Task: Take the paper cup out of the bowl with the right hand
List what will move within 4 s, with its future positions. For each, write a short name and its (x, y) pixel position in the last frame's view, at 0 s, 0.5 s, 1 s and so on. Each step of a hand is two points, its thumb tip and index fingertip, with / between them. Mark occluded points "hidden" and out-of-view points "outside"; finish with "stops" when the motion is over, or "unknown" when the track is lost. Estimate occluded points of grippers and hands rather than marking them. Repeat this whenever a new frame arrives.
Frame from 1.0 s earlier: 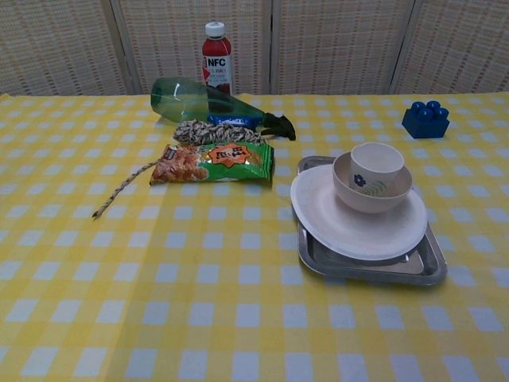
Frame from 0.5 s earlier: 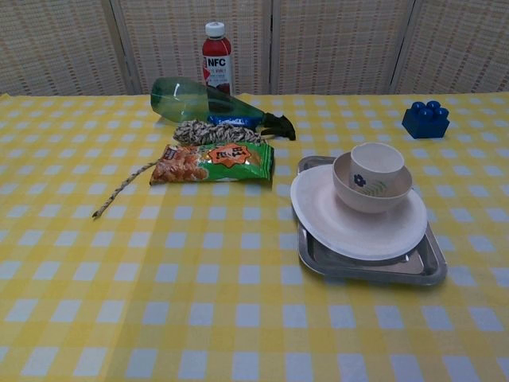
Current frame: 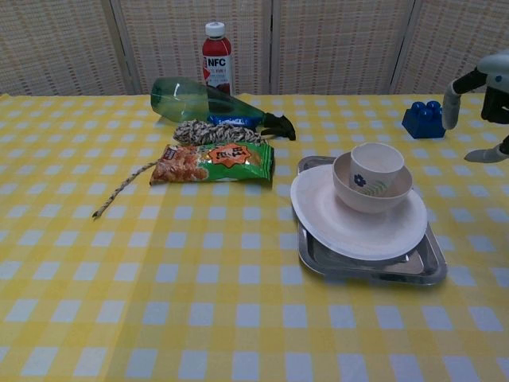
white paper cup with flower print: (375, 174) (375, 174) (371, 171) (368, 134) (300, 120) (256, 178) (250, 190) stops
right robot hand: (466, 158)/(449, 127) (410, 180)/(399, 157) (384, 181)/(383, 166) (378, 162)/(379, 146) (312, 151)/(315, 134) (267, 204)/(270, 189) (265, 208)/(258, 192) (273, 193)/(251, 165) (427, 164)/(392, 123)

